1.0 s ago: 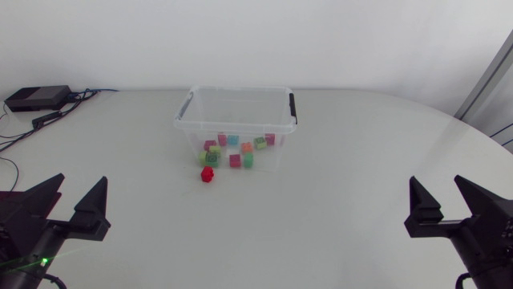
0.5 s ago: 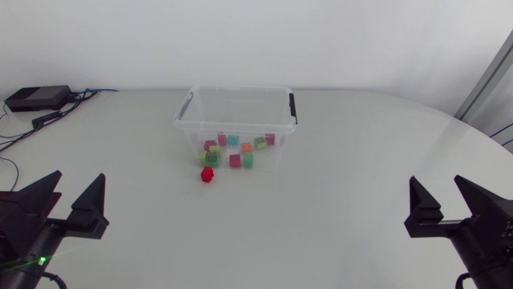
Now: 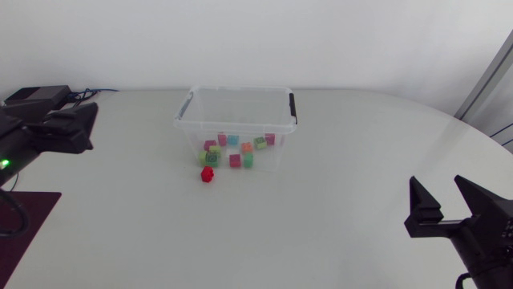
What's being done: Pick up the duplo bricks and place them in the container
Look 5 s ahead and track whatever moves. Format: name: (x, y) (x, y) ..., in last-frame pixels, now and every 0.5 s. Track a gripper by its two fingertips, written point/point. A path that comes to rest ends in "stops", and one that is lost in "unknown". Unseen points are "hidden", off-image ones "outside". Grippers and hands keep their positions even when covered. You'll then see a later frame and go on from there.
robot's left gripper: (61, 108)/(107, 112) (168, 175)/(194, 189) (184, 193)/(208, 204) (186, 188)/(211, 195) (197, 183)/(215, 188) (203, 182)/(213, 185) (199, 186)/(206, 188) (194, 184)/(216, 189) (204, 176)/(220, 179) (198, 189)/(207, 190) (200, 182)/(220, 186)

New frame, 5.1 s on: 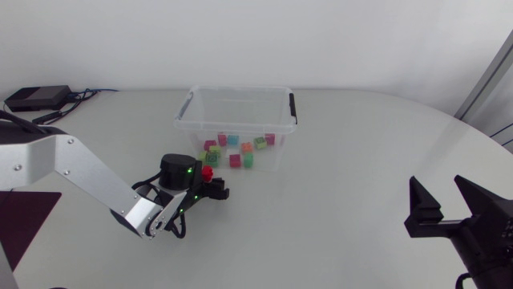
red duplo brick: (207, 173) (207, 173) (200, 182) (170, 141) (193, 75) hidden (237, 149) stops
robot's left gripper: (201, 180)/(222, 184) (204, 179)/(214, 180) (200, 188)/(207, 189) (175, 147)/(183, 150) (196, 83)/(205, 85) (213, 101)/(228, 104) (171, 65)/(204, 67) (91, 80)/(131, 82) (69, 122)/(111, 124) (69, 153)/(113, 158) (66, 169)/(110, 173)

